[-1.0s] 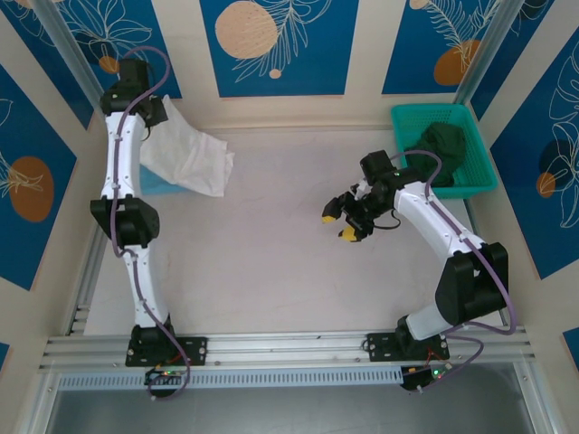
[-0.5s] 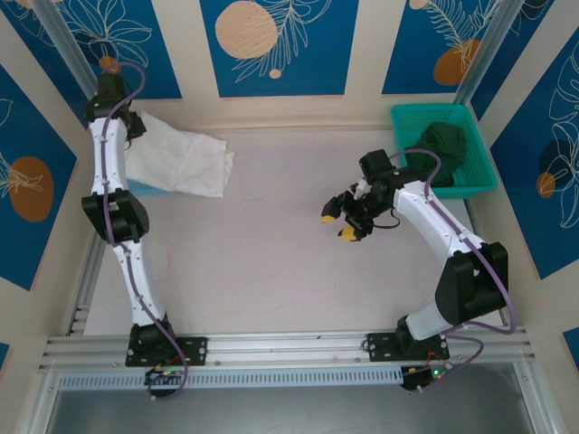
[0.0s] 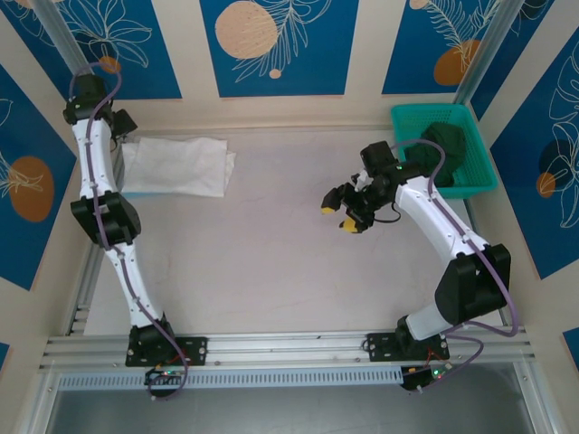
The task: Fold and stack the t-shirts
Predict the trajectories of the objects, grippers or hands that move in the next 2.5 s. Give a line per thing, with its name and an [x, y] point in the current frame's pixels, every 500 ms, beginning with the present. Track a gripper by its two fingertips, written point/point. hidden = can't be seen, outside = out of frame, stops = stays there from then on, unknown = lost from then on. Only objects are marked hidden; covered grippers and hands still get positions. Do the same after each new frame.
robot's left gripper: [98, 146]/[126, 129] [151, 158]/[182, 141] [134, 231]/[168, 219] [152, 229]/[184, 224] [164, 208]/[195, 207] [172, 209]/[203, 211]
robot's right gripper: [324, 212]/[341, 225] [349, 178]/[381, 194] [362, 215]/[396, 216] [371, 223]/[402, 226] [367, 204]/[396, 205] [361, 208]/[390, 205]

